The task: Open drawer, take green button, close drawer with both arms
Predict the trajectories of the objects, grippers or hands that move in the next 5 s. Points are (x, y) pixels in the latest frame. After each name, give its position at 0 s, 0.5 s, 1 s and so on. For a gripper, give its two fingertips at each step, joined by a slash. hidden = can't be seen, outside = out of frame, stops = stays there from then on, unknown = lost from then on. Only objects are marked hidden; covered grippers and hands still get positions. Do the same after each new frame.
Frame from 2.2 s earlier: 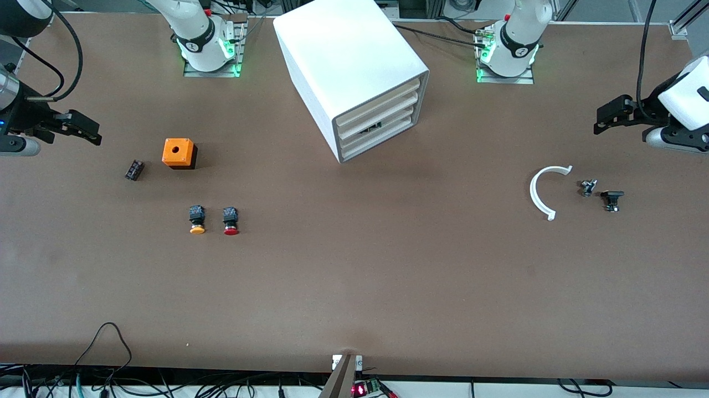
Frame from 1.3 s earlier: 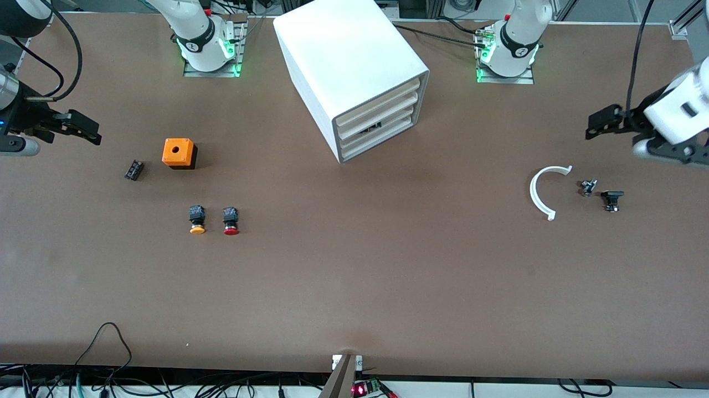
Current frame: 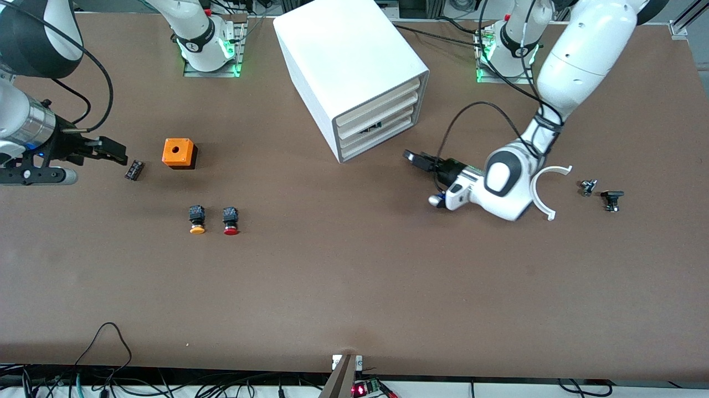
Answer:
green push button: (372, 127) (372, 127) (372, 127) (381, 141) (394, 165) (400, 175) stops
white drawer: (364, 111) (364, 111) (364, 111) (372, 121) (386, 141) (391, 150) stops
robot's left gripper: (406, 154)/(420, 156) (390, 133)/(405, 135) (386, 121)/(400, 124) (390, 129)/(394, 131) (417, 167)/(421, 169) (445, 197)/(459, 203) (571, 178)/(599, 193) (624, 122)/(672, 134) (611, 127)/(660, 135) stops
robot's right gripper: (82, 160)/(122, 161) (106, 173)/(144, 172) (127, 186)/(164, 182) (150, 199)/(187, 193) (166, 206)/(202, 197) (246, 199)/(279, 178) (340, 183)/(361, 153) (382, 167)/(390, 137) (388, 175)/(388, 148) (392, 187)/(391, 161) (391, 189)/(390, 164)

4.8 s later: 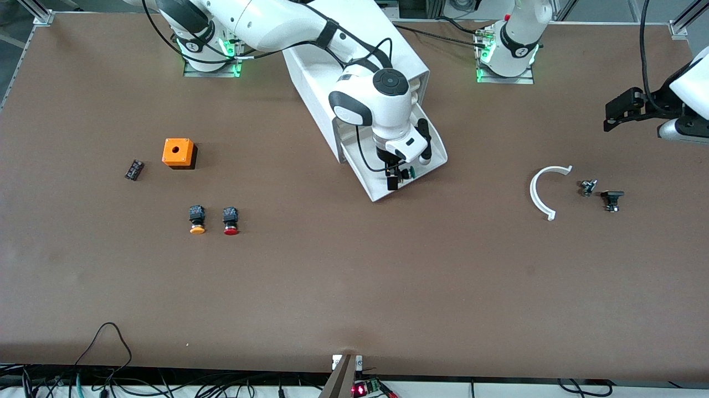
green push button: (400, 175) (400, 175) (403, 173) (407, 171) (406, 160) (347, 192) hidden hidden hidden (274, 203) (274, 203)
white drawer: (391, 150) (391, 150) (391, 150) (391, 150) (391, 150) (391, 150) (388, 146) (384, 139) (368, 115) stops
robot's left gripper: (605, 128)/(655, 134) (606, 128)/(656, 134) (608, 132)/(657, 138) (598, 141)/(645, 146) (570, 179)/(611, 184) (502, 211)/(534, 209) (422, 206)/(447, 197) (404, 191)/(427, 178) (379, 152)/(403, 141) (371, 139)/(396, 129) (425, 187)/(453, 178)
robot's right gripper: (391, 189)/(390, 163) (393, 190)/(392, 165) (393, 188)/(392, 169) (394, 184)/(394, 172) (401, 164)/(405, 152) (338, 183)/(352, 174) (262, 213)/(278, 208) (258, 208)/(270, 200) (256, 208)/(272, 195) (249, 210)/(277, 190) (208, 200)/(247, 186)

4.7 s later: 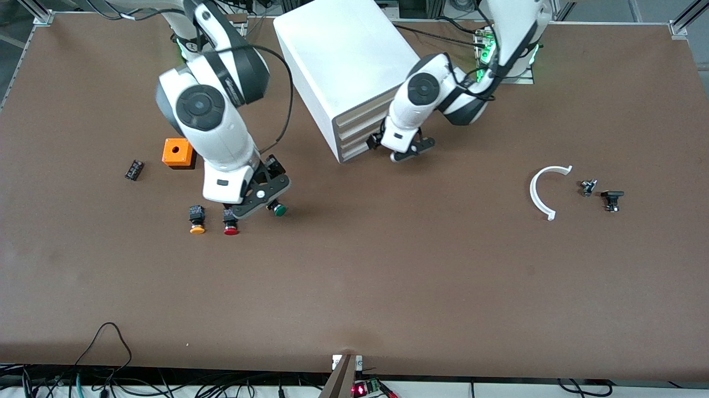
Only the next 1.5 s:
robot's left gripper: (374, 148)/(399, 137) (477, 197)/(508, 189) (575, 146)/(615, 137) (594, 132)/(639, 134)
robot's right gripper: (241, 205)/(272, 185) (178, 196)/(220, 189) (83, 171)/(129, 177) (43, 151)/(88, 159)

